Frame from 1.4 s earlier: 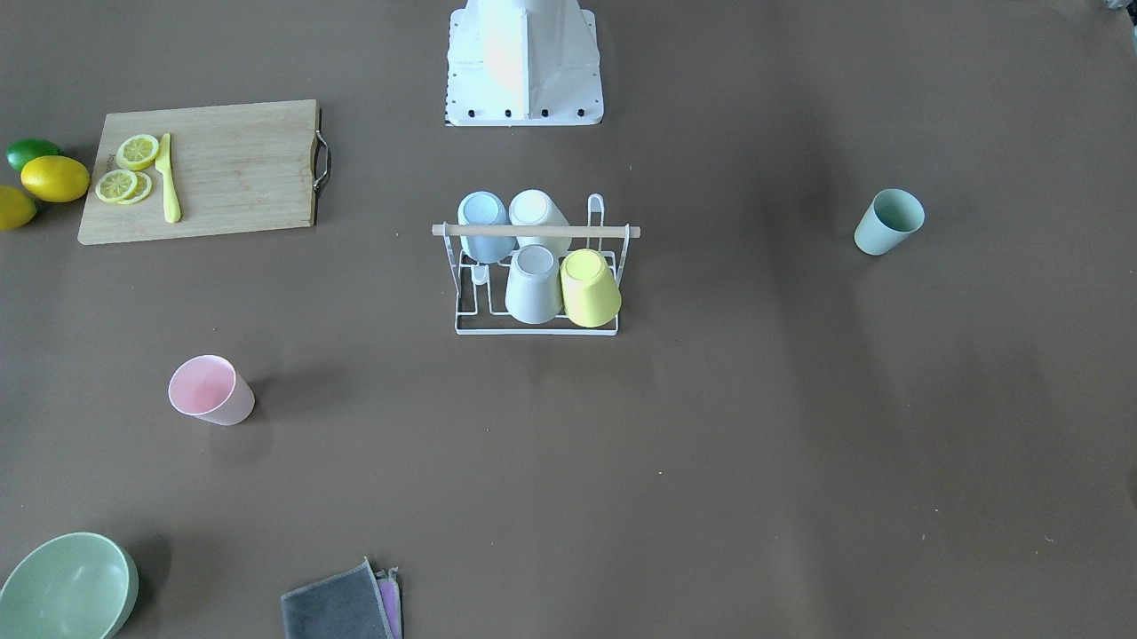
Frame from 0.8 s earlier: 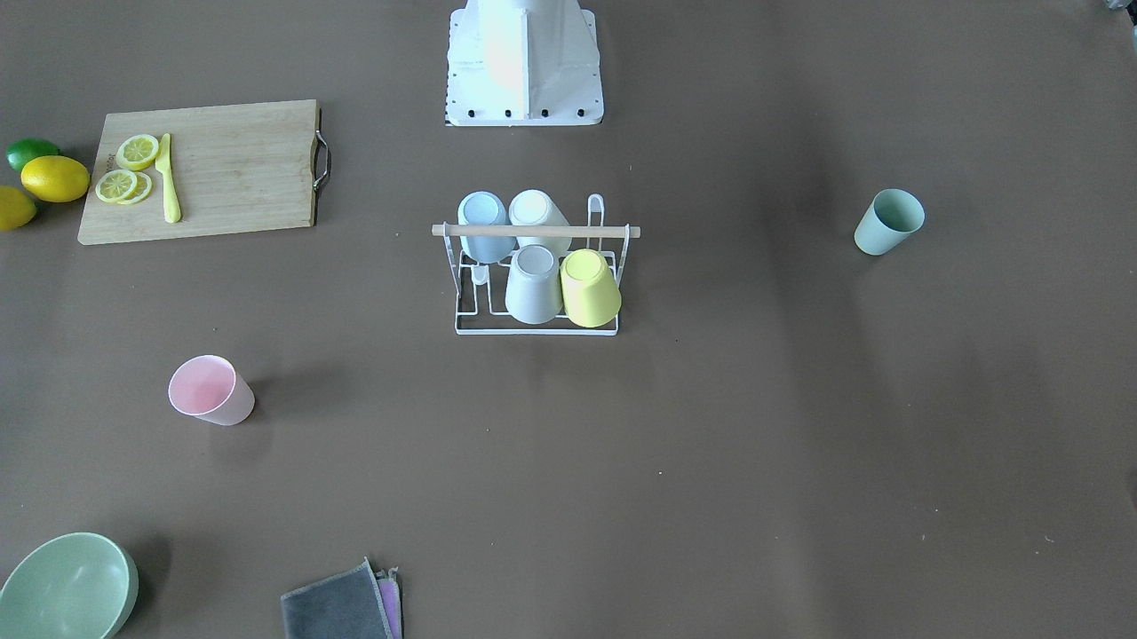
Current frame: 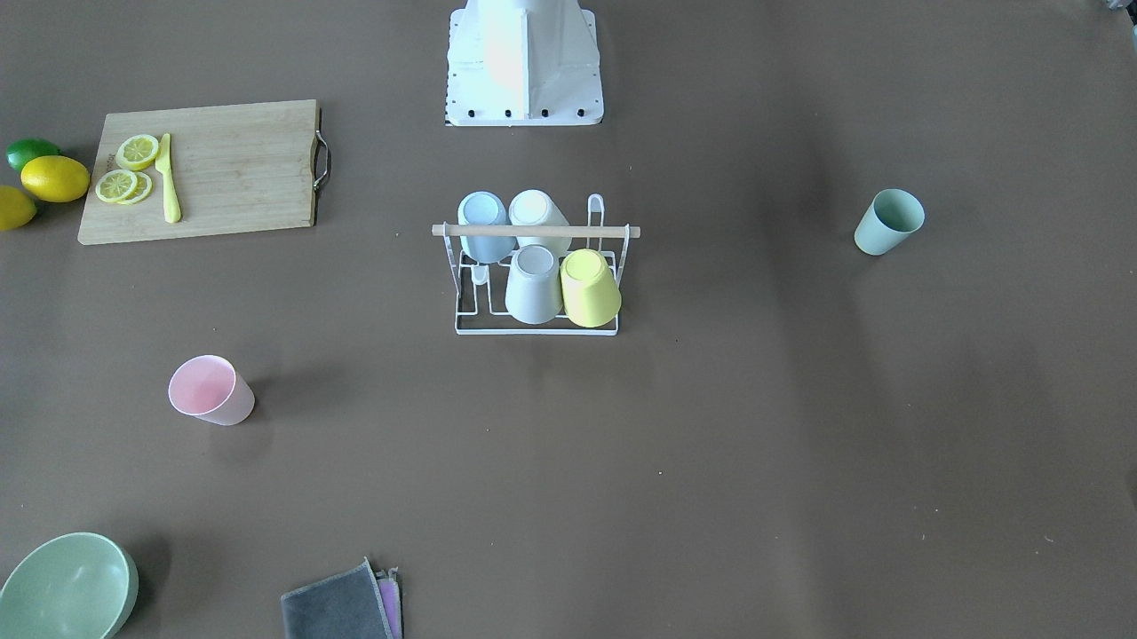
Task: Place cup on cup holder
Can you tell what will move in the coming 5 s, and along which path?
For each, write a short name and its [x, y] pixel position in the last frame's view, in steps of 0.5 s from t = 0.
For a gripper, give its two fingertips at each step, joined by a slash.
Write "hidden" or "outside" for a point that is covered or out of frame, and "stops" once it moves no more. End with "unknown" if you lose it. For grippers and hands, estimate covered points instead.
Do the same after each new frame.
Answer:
robot's left gripper: outside outside outside outside/[1113, 235] outside/[1061, 264] [1075, 280]/[999, 277] [1006, 289]/[935, 288] [966, 283]/[900, 281] [948, 276]/[885, 275] [932, 266]/[872, 268] [923, 259]/[865, 259]
robot's right gripper: outside outside outside outside [55, 305]/outside [121, 306]/[39, 349] [180, 347]/[108, 398] [226, 376]/[165, 435] [260, 370]/[214, 431] [258, 369]/[221, 431] [256, 369]/[225, 430]

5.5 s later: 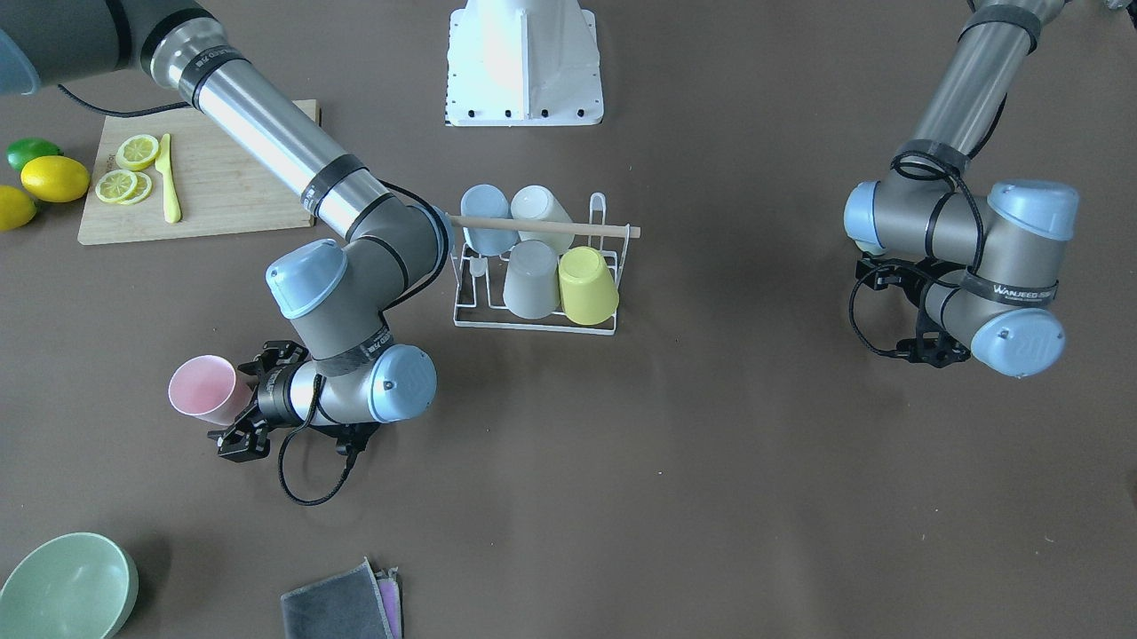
pink cup: [211, 390] [204, 394] [196, 398] [179, 398] [154, 395] [129, 392] [112, 368] [94, 345] [77, 322] [89, 336] [123, 312]
robot's left gripper: [923, 254]/[865, 255] [921, 251]/[863, 254] [917, 248]/[860, 252] [913, 247]/[856, 251] [912, 237]/[856, 240] [911, 230]/[856, 233] [900, 228]/[846, 232] [899, 227]/[845, 231] [895, 226]/[847, 230] [890, 220]/[851, 224] [908, 208]/[867, 209]
robot's right gripper: [242, 373]/[216, 434] [221, 383]/[196, 446] [212, 384]/[187, 447] [205, 384]/[180, 447] [199, 389]/[176, 445] [156, 382]/[132, 431] [96, 357]/[58, 407] [82, 318]/[32, 367] [110, 300]/[68, 352] [126, 324]/[91, 382] [162, 310]/[125, 368]

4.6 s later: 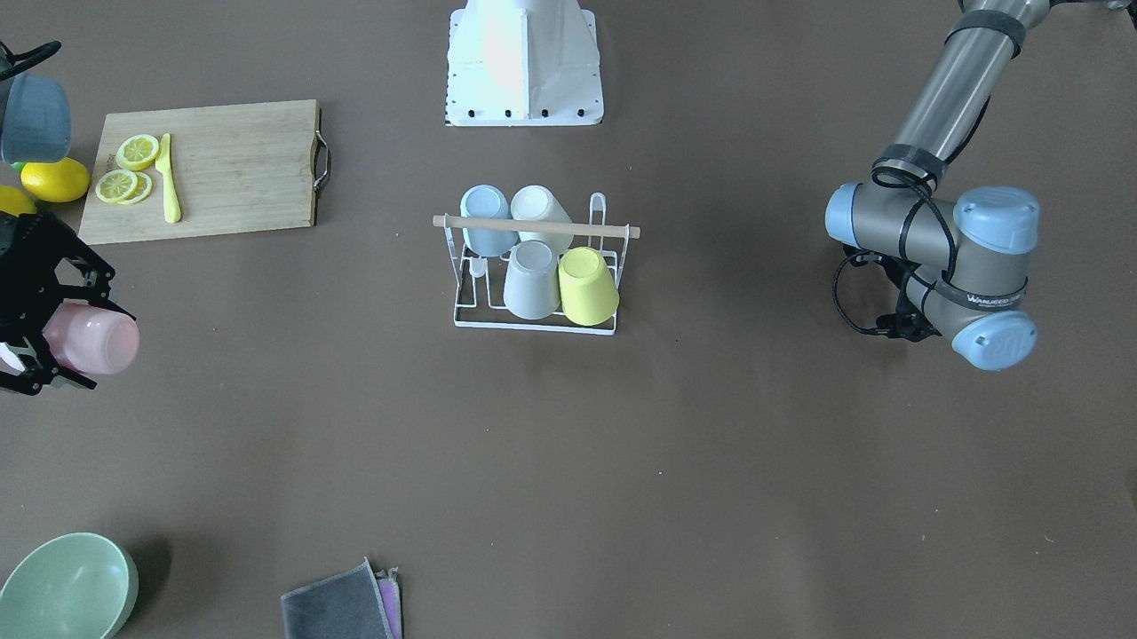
pink cup: [91, 337] [127, 308] [164, 279] [211, 253] [289, 237] [368, 221] [409, 221] [439, 227] [465, 231] [483, 234] [486, 242]
mint green cup: hidden hidden hidden [1018, 266] [1010, 315] [1002, 364] [960, 354] [908, 324] [840, 285] [732, 222] [673, 178]
robot's left gripper: [890, 219]/[851, 222] [916, 208]/[874, 208] [981, 228]/[934, 220] [1033, 286]/[981, 268] [1044, 354]/[989, 330] [1028, 399]/[968, 378] [994, 411]/[930, 392] [945, 380]/[886, 353] [839, 327]/[790, 292] [741, 255]/[694, 218] [672, 179]/[625, 143]
robot's right gripper: [129, 325]/[94, 383] [166, 306]/[128, 365] [185, 273]/[140, 333] [293, 228]/[253, 286] [399, 194]/[369, 249] [420, 195]/[392, 249] [462, 206]/[433, 259] [486, 207]/[457, 259] [509, 222]/[481, 273] [522, 226]/[495, 273] [524, 234]/[498, 280]

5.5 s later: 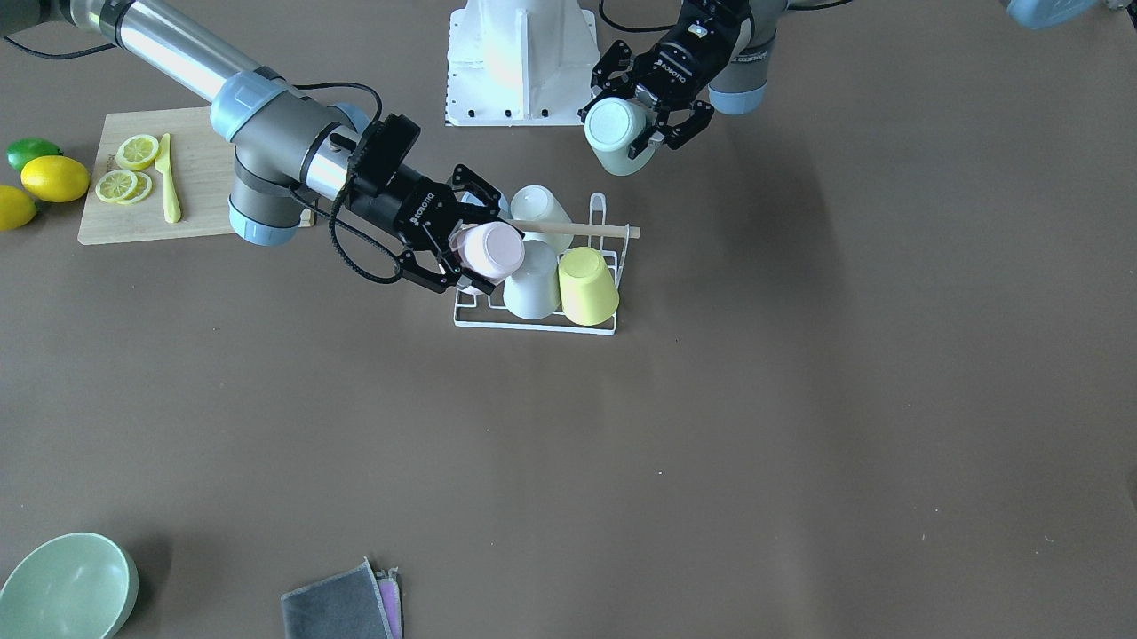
pink cup: [487, 252] [488, 250] [488, 249] [483, 257] [477, 267] [474, 274] stops
mint green cup: [618, 135] [613, 145] [607, 154] [606, 166] [606, 179] [605, 188] [604, 194] [602, 199] [602, 206] stops
robot's left gripper: [627, 153]/[584, 121] [614, 156]/[573, 126] [611, 172]/[570, 143] [618, 179]/[575, 151] [620, 197]/[575, 171] [610, 204]/[565, 178] [609, 209]/[566, 183] [612, 219]/[568, 194] [632, 226]/[573, 192] [641, 203]/[577, 164] [669, 225]/[591, 184]
robot's right gripper: [523, 245]/[497, 290] [524, 245]/[498, 291] [525, 240]/[501, 285] [522, 237]/[498, 282] [525, 236]/[501, 282] [526, 224]/[493, 285] [526, 223]/[493, 284] [523, 220]/[489, 283] [463, 219]/[425, 289] [347, 226]/[285, 286] [177, 251]/[85, 271]

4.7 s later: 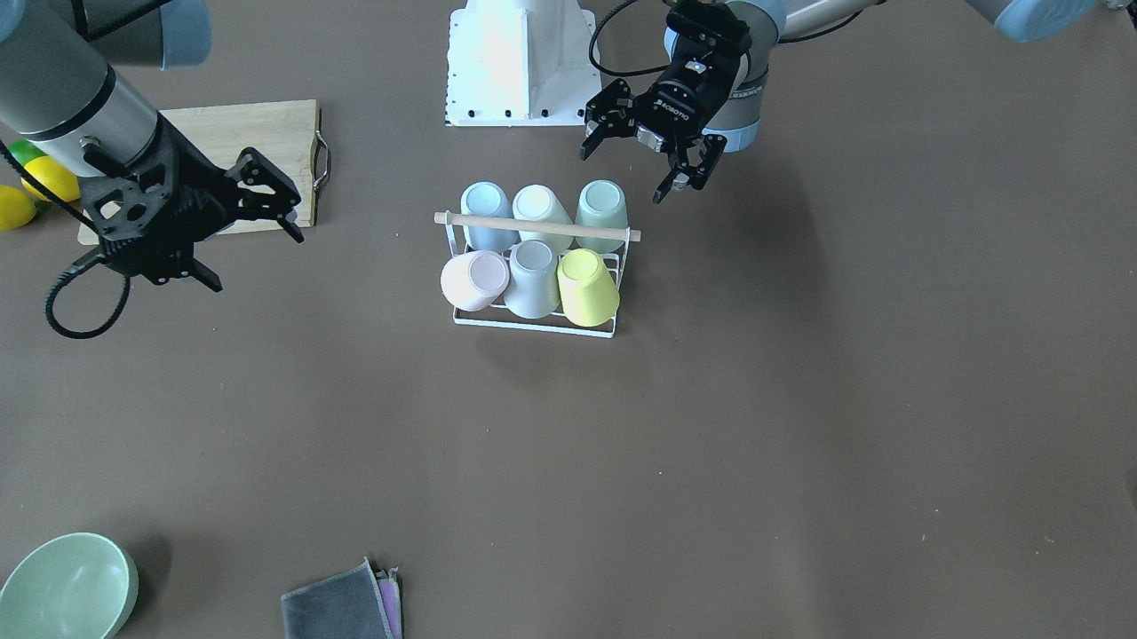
robot's left gripper: [653, 199]/[584, 159] [667, 256]/[589, 212] [743, 369]/[664, 325] [869, 387]/[789, 365] [1005, 348]/[929, 347] [1115, 283]/[1045, 289] outside outside outside outside outside
robot's right gripper: [294, 240]/[219, 284] [89, 253]/outside outside outside outside outside outside outside outside outside outside

